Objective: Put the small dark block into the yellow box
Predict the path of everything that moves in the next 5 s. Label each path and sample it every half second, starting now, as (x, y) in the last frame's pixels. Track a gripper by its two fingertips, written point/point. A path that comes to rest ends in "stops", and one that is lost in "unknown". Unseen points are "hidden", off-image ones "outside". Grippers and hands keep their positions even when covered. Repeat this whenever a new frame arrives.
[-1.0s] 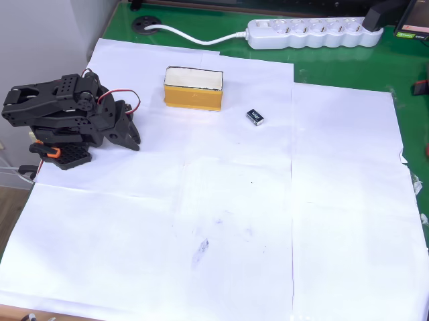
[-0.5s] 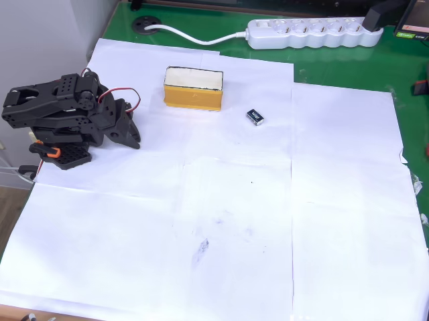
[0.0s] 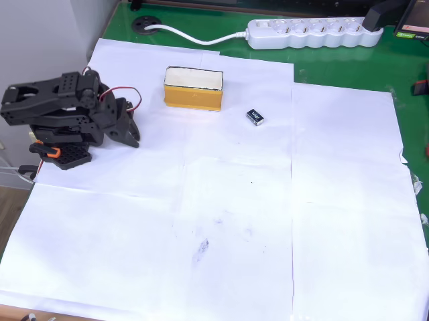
small dark block: (255, 117) (255, 117) (255, 117) (255, 117) (255, 117) (255, 117) (255, 117) (256, 115) (255, 101) (249, 67) (229, 60)
black robot gripper: (138, 147)/(139, 140) (168, 112)/(170, 105) (216, 110)/(226, 97) (237, 121)/(255, 104) (249, 118)/(265, 100) (250, 124)/(264, 107) (253, 124)/(263, 111) (254, 121)/(260, 112) (252, 106)/(258, 97) (246, 71)/(252, 62) (226, 65)/(230, 55)

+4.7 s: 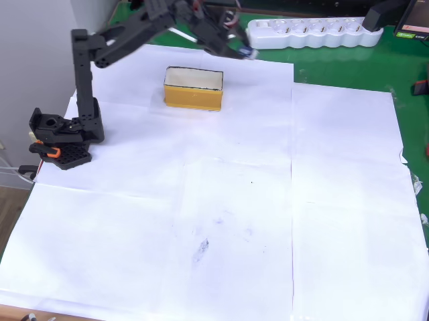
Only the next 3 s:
small dark block: (247, 53) (216, 65) (198, 72) hidden (193, 88) stops
black robot gripper: (244, 58)/(250, 47) (213, 70)/(217, 60) (194, 80)/(197, 67) (194, 72)/(193, 58) (184, 76)/(181, 65) (152, 125)/(154, 115) (139, 149)/(141, 142)

